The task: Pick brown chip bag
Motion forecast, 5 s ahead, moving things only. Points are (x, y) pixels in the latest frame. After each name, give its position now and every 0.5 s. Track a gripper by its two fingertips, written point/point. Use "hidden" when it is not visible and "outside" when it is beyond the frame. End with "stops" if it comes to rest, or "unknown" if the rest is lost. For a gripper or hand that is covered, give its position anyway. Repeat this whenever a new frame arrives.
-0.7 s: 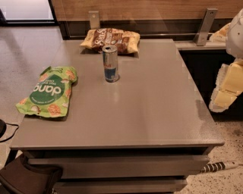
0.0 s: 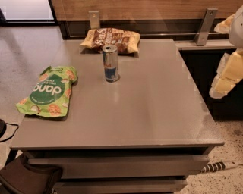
robot gripper: (215, 96)/(212, 93) (204, 69)/(203, 66) (190, 47)/(191, 44) (174, 29)/(176, 27) (163, 23)/(166, 20) (155, 24)/(157, 21) (142, 34)/(145, 28) (129, 44)/(133, 35) (121, 50)/(126, 38) (116, 52)/(122, 39) (115, 52)/(120, 39)

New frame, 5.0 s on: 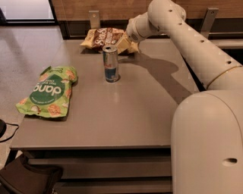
robot gripper: (115, 52)/(120, 39) (110, 52)/(116, 38) (106, 52)/(112, 38) (106, 52)/(110, 41) (106, 51)/(109, 43) (106, 50)/(108, 44) (106, 50)/(108, 44) (106, 50)/(108, 44) (106, 50)/(108, 44) (106, 50)/(108, 44) (107, 45)/(109, 39)

